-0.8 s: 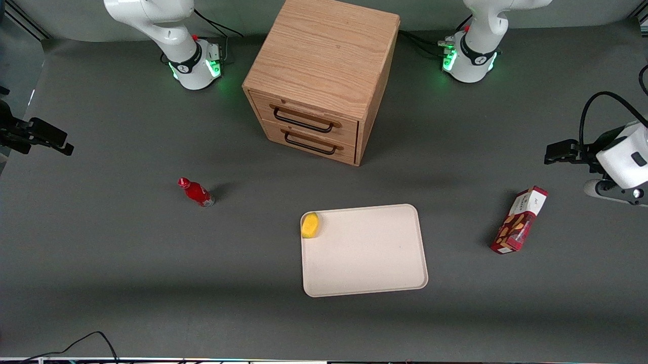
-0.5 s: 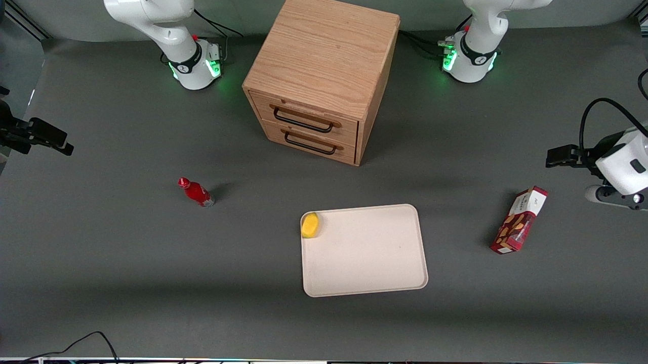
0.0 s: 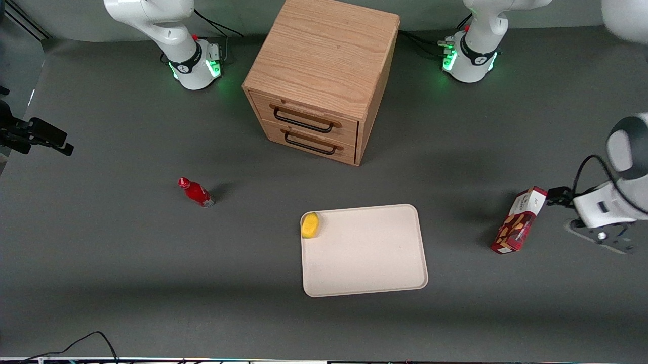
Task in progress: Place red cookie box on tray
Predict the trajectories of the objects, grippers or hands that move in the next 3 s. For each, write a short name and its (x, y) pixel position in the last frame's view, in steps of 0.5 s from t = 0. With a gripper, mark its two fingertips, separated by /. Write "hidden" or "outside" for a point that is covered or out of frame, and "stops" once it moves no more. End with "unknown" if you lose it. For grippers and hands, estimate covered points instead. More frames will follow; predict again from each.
red cookie box: (519, 220) (520, 220) (529, 209) (515, 204) (433, 225) (419, 241) (418, 241)
right gripper: (542, 191)/(542, 202) (517, 206)/(523, 215) (531, 197)/(533, 207) (520, 193)/(519, 203) (429, 214)/(426, 221) (418, 227)/(415, 235) (478, 193)/(476, 205)

